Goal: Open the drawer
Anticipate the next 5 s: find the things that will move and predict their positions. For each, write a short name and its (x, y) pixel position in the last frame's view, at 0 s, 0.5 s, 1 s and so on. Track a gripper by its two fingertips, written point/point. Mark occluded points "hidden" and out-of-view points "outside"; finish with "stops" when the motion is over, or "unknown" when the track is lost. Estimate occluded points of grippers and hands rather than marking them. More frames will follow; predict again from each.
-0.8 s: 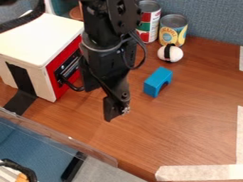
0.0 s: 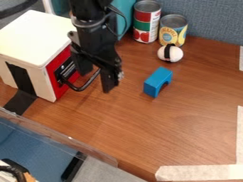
wooden drawer with red front: (47, 59) (47, 59) (47, 59) (47, 59) (47, 59) (48, 59) (55, 62) (67, 67) (74, 70) (85, 75) (92, 78)
black robot gripper: (84, 75)/(106, 92) (87, 73)/(108, 91) (90, 70)/(110, 90) (86, 72)/(105, 91) (85, 75)/(99, 88) (90, 82)/(95, 86) (98, 85)/(103, 88) (110, 88)/(116, 91) (117, 91)/(123, 93) (128, 97)/(136, 99) (132, 97)/(151, 100)

